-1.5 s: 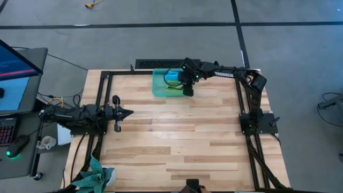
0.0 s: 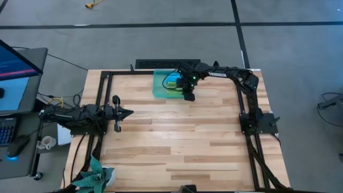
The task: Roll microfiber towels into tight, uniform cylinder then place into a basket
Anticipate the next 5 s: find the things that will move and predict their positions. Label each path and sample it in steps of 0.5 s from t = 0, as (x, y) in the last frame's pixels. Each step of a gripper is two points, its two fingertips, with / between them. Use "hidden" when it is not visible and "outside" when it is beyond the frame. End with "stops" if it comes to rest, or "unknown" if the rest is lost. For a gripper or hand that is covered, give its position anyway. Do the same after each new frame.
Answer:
robot's right gripper: (182, 95)/(182, 95) (182, 89)/(182, 89) (182, 84)/(182, 84) (181, 90)/(181, 89) (180, 95)/(180, 95) (184, 98)/(184, 98) (183, 92)/(183, 92) (185, 92)/(185, 92) (186, 85)/(186, 85) (188, 85)/(188, 85) (188, 81)/(188, 81)

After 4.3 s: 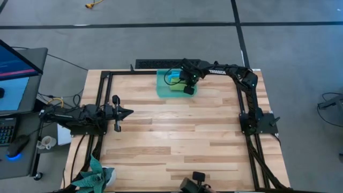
robot's right gripper: (187, 85)/(187, 85) (188, 83)/(188, 83) (188, 81)/(188, 81) (193, 90)/(193, 90) (201, 99)/(201, 98) (209, 101)/(209, 101) (212, 96)/(213, 96) (216, 93)/(216, 93) stops

